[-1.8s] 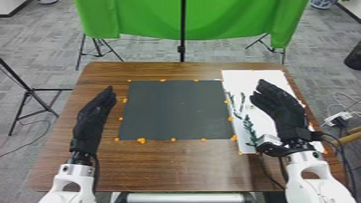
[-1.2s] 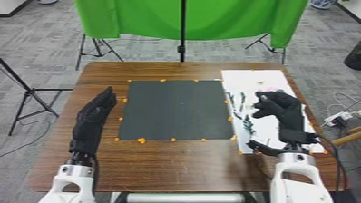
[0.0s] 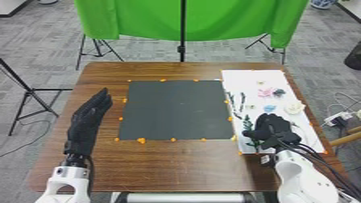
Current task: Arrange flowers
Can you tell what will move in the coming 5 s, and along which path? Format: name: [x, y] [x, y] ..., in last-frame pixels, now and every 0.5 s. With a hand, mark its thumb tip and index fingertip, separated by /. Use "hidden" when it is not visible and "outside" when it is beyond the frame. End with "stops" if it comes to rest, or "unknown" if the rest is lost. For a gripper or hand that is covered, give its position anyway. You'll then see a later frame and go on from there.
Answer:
green leafy sprig: [251, 133] [250, 135] [246, 127] [218, 113] [176, 113] [157, 121] [149, 125] stops
left: [110, 100]/[106, 88] [110, 101]/[107, 88] [107, 100]/[103, 88] [96, 102]/[92, 89] [90, 105]/[86, 92] [97, 104]/[93, 92] [100, 105]/[97, 93] [102, 106]/[98, 94] stops
right: [243, 133]/[256, 127] [244, 136]/[251, 130] [242, 128]/[246, 122] [214, 110]/[219, 105] [172, 107]/[175, 102] [152, 116]/[157, 109] [143, 120]/[149, 113] [140, 123]/[148, 115] [138, 125]/[147, 117] [183, 124]/[194, 115] [259, 120]/[273, 112]

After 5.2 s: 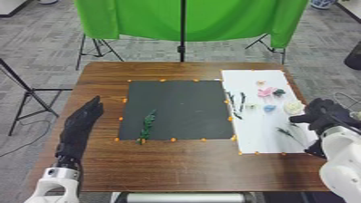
thin branched stem with buds: [298, 136] [298, 136] [268, 117] [231, 103] [178, 113] [169, 124] [168, 126] stops
left: [102, 108]/[99, 96] [102, 109]/[99, 97] [103, 109]/[100, 97] [104, 109]/[102, 97] [107, 109]/[104, 97] [109, 110]/[107, 97] stops
right: [289, 119]/[305, 111] [296, 133]/[304, 127] [266, 112]/[274, 107] [230, 98]/[237, 93] [179, 107]/[184, 101] [168, 119]/[173, 113] [170, 120]/[176, 113] [194, 115]/[201, 107] [217, 109]/[226, 101] [230, 105]/[239, 97] [227, 103]/[233, 96]

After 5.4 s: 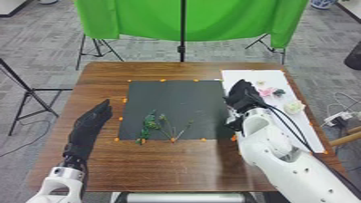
dark green forked stem: [232, 107] [234, 108] [235, 110] [235, 111] [235, 111] [239, 111] [223, 107] [206, 119] [200, 122] [198, 123] [197, 123]
left: [111, 111]/[109, 99] [111, 112]/[109, 100] [111, 112]/[110, 100] [112, 112]/[110, 101] [113, 113]/[111, 101] [115, 113]/[113, 102] [116, 114]/[115, 102] [119, 114]/[117, 102] stops
right: [226, 101]/[229, 96] [228, 105]/[234, 98] [230, 108]/[239, 101] [230, 111]/[241, 102] [231, 111]/[236, 103] [235, 108]/[239, 103] [218, 103]/[223, 98] [204, 117]/[210, 112] [202, 119]/[211, 113] [202, 121]/[212, 116] [201, 123]/[212, 120]

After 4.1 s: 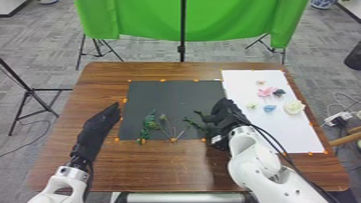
small pale yellow flower: [252, 107] [252, 107] [252, 107] [252, 107] [252, 107] [252, 107] [249, 106] [197, 87] [127, 102] [130, 115] [136, 117]
left: [120, 114]/[118, 102] [120, 114]/[118, 103] [120, 114]/[118, 103] [120, 115]/[118, 104] [120, 115]/[118, 104] [117, 114]/[114, 103] [104, 110]/[101, 98] [87, 111]/[82, 99] [92, 113]/[90, 101] [95, 112]/[92, 100] [97, 112]/[94, 100]
right: [202, 119]/[212, 113] [202, 121]/[212, 117] [201, 124]/[212, 121] [198, 125]/[209, 122] [238, 106]/[245, 95] [250, 108]/[253, 99] [247, 108]/[249, 103] [200, 88]/[201, 82] [130, 103]/[129, 96] [132, 115]/[129, 108] [138, 117]/[135, 108]

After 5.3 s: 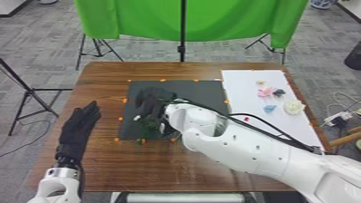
light blue flower: [270, 108] hidden hidden hidden hidden [172, 92] [147, 100] [151, 107] stops
right: [141, 117]/[138, 105] [202, 68]/[206, 52] [238, 95]/[241, 84] [265, 114]/[268, 108] [245, 95]/[248, 91] [171, 91]/[174, 87] [144, 99]/[148, 95] [149, 103]/[148, 95] [208, 70]/[213, 56] [271, 90]/[281, 79] [289, 104]/[304, 99]

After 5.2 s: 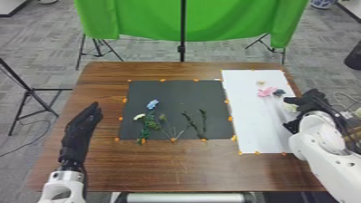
large cream rose: [293, 106] [292, 103] [279, 86] [205, 88] [169, 109] [160, 119] stops
right: [284, 100]/[301, 96] [287, 102]/[296, 96] [277, 84]/[284, 77] [206, 83]/[208, 77] [167, 104]/[167, 97] [156, 114]/[156, 106] [155, 114]/[156, 104] [179, 90]/[182, 79] [247, 82]/[250, 68] [258, 96]/[259, 86] [267, 104]/[264, 98]

